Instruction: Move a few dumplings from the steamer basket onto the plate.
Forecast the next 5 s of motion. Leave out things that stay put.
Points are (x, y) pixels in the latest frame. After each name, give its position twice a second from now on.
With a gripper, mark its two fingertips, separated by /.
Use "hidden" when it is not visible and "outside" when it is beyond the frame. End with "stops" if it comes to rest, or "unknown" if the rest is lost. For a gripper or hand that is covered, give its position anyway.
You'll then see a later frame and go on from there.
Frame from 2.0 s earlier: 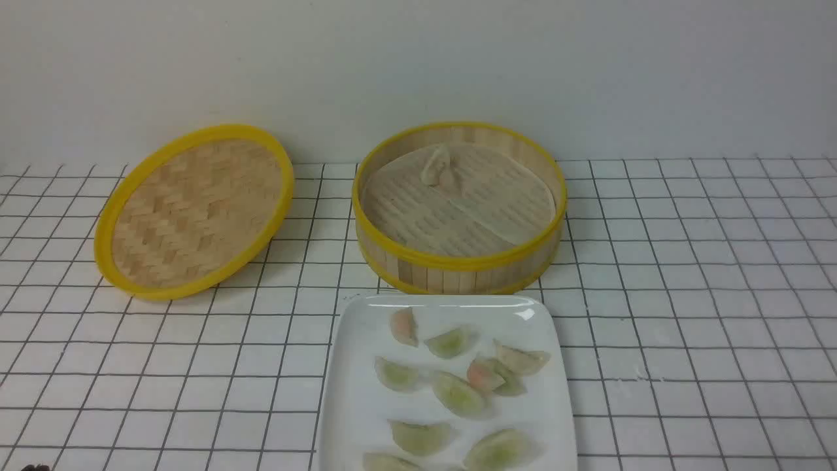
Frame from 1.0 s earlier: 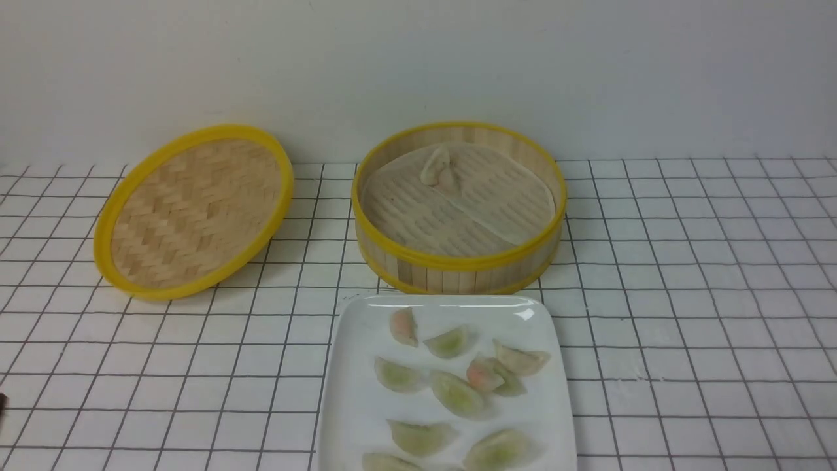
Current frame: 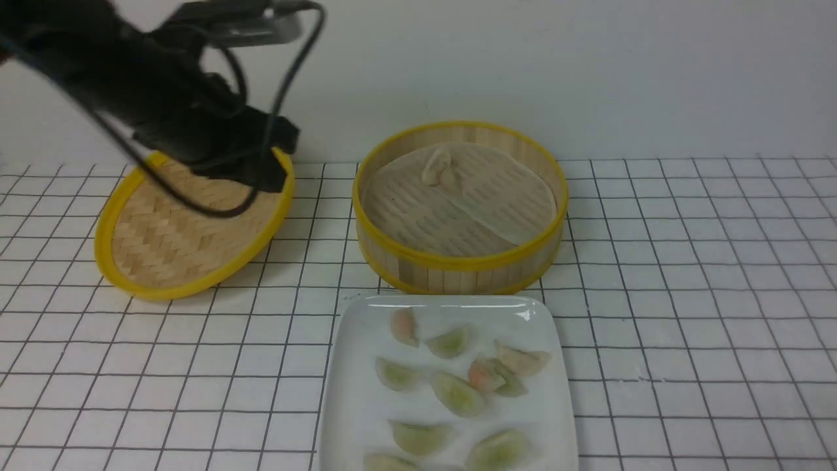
pale white dumpling: (435, 165) (435, 165) hidden hidden hidden hidden (438, 161) hidden (371, 191) (394, 321) (386, 351)
robot's left gripper: (280, 177)/(280, 177) (392, 140)/(392, 140) (416, 187)/(423, 191) (430, 157)/(450, 171) (427, 165)/(445, 180) (417, 156)/(438, 164) (422, 169)/(434, 174) (401, 120)/(415, 126) (373, 182)/(389, 188) (391, 309)/(416, 323) (383, 142)/(403, 150)

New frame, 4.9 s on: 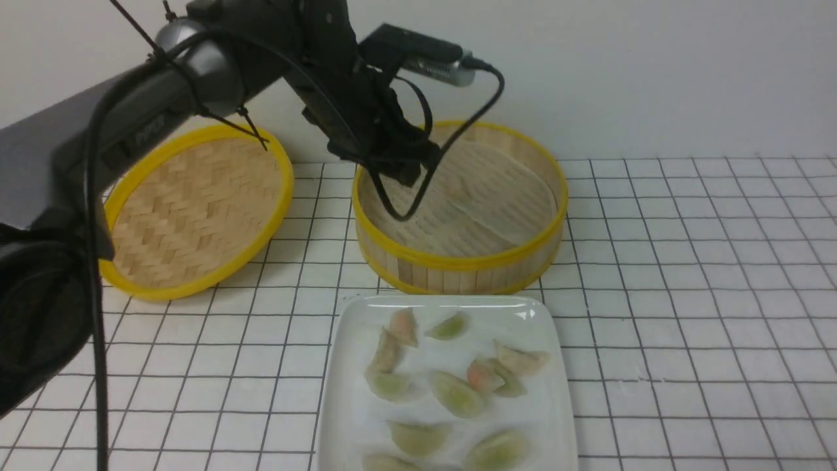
pink dumpling: (456, 187) (456, 187) (456, 187) hidden hidden hidden hidden hidden (416, 396) (419, 402) (421, 407)
robot's left gripper: (385, 167)/(412, 179) (419, 133)/(428, 140) (447, 152)/(462, 164) (442, 180)/(459, 192) (451, 175)/(466, 188) (454, 178)/(467, 189) (420, 133)/(436, 143) (354, 164)/(379, 172) (418, 352)/(442, 367) (395, 288)/(405, 293) (314, 124)/(314, 124)

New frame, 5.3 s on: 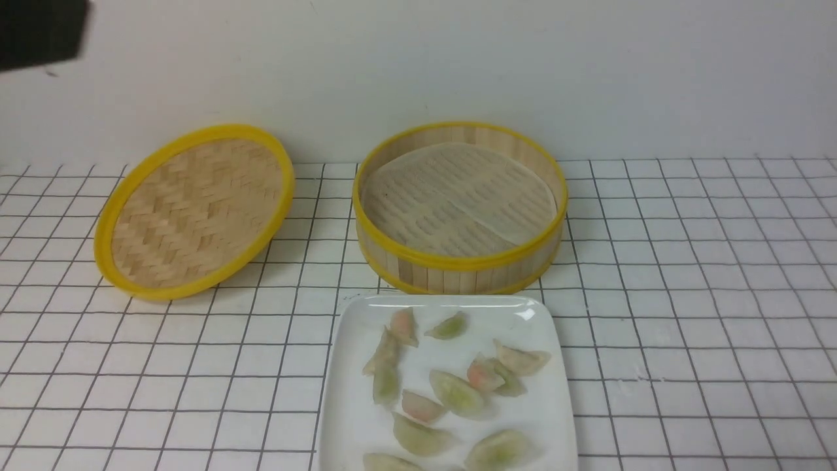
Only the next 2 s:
robot's left gripper: (73, 19)/(73, 19) outside outside stops

